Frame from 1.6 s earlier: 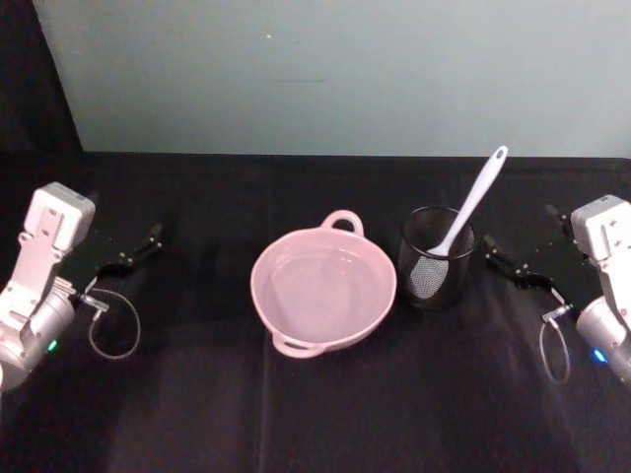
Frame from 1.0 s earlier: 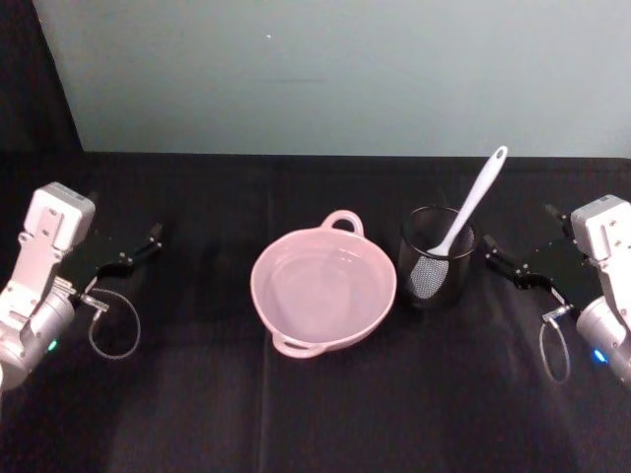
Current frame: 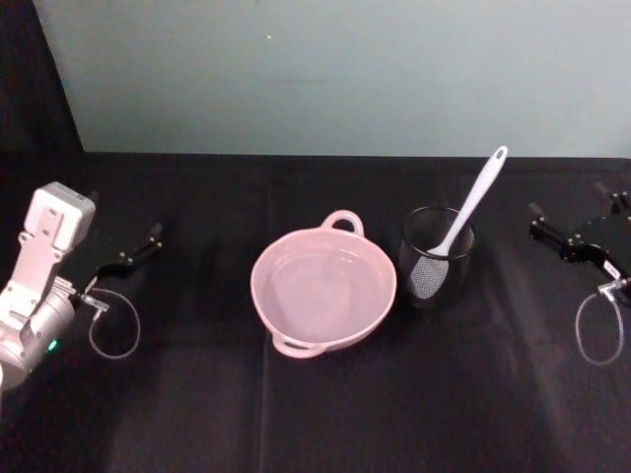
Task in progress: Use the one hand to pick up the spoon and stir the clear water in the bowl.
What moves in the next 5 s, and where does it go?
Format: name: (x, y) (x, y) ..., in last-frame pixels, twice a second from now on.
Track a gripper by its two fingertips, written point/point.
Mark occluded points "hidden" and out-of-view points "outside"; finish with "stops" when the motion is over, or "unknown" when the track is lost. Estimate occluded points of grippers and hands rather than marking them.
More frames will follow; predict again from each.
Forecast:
white silicone spatula spoon: (458, 225) (458, 225) (458, 225) (458, 225) (458, 224) (457, 224) (465, 205) (488, 159) (428, 177) (367, 195) (330, 237)
robot's right gripper: (530, 212)/(591, 191) (502, 189)/(542, 194) (470, 176)/(507, 184) (458, 173)/(495, 179) (460, 171)/(493, 177) (469, 173)/(485, 175) (477, 175)/(482, 175) (506, 104)/(512, 102) (474, 35)/(481, 30) (364, 124)/(369, 117) (326, 208)/(331, 200)

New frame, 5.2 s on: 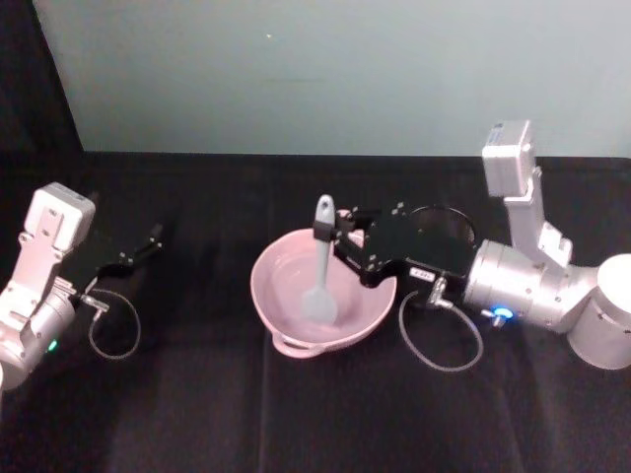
white silicone spatula spoon: (321, 261) (298, 236) (303, 246) (308, 256) (311, 244) (322, 208) (355, 213) (320, 243) (304, 261) (313, 262) (323, 262)
robot's right gripper: (315, 230)/(319, 223) (293, 206)/(298, 200) (338, 179)/(344, 173) (342, 214)/(347, 207) (294, 211)/(299, 205) (320, 165)/(326, 159) (360, 181)/(366, 175) (320, 231)/(325, 225) (297, 205)/(302, 199) (333, 176)/(339, 171) (343, 212)/(349, 205)

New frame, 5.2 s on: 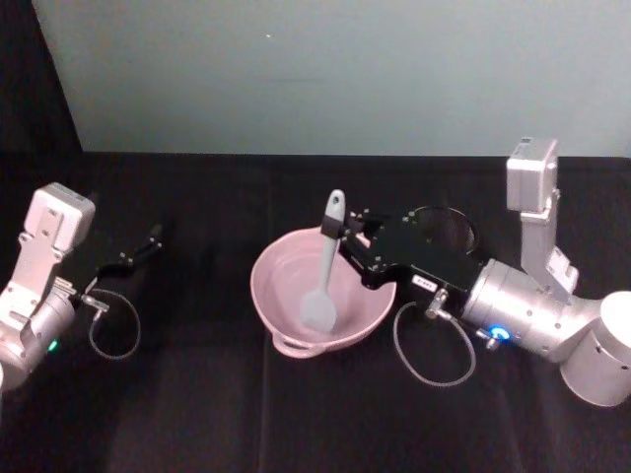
white silicone spatula spoon: (326, 262) (340, 237) (353, 213) (355, 245) (304, 248) (328, 208) (348, 237) (318, 259) (320, 224) (368, 215) (325, 266)
robot's right gripper: (324, 225)/(329, 219) (301, 202)/(306, 196) (344, 171)/(350, 166) (350, 210)/(356, 204) (298, 213)/(305, 207) (323, 174)/(330, 168) (352, 196)/(359, 190) (307, 230)/(313, 223) (316, 182)/(322, 177) (365, 184)/(372, 178) (324, 230)/(330, 224)

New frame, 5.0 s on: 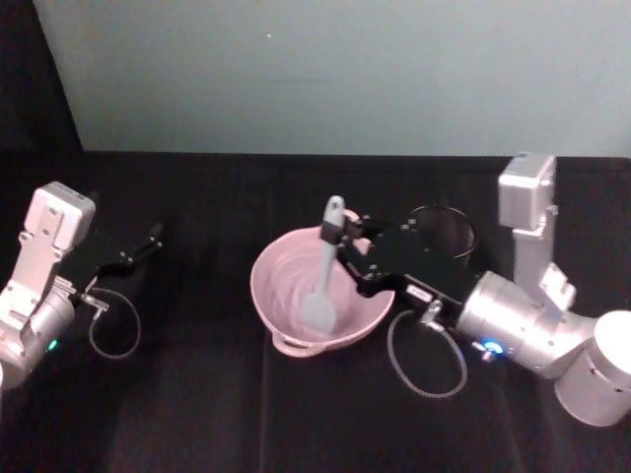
white silicone spatula spoon: (325, 266) (299, 231) (349, 214) (344, 252) (309, 249) (332, 206) (387, 163) (462, 133) (461, 165) (459, 197) (459, 217)
robot's right gripper: (324, 230)/(330, 224) (296, 195)/(303, 190) (352, 170)/(359, 164) (339, 222)/(345, 216) (300, 211)/(307, 205) (331, 172)/(338, 167) (393, 109)/(400, 106) (496, 76)/(503, 75) (484, 120)/(490, 119) (478, 154)/(483, 154) (476, 170)/(481, 170)

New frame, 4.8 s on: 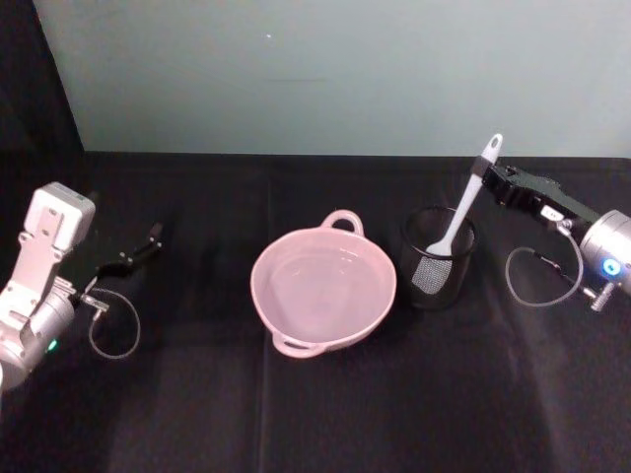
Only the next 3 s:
robot's right gripper: (476, 166)/(482, 166) (477, 170)/(482, 170) (466, 168)/(487, 168) (458, 168)/(496, 168) (471, 177)/(519, 163) (521, 184)/(580, 165) (565, 200)/(629, 190)

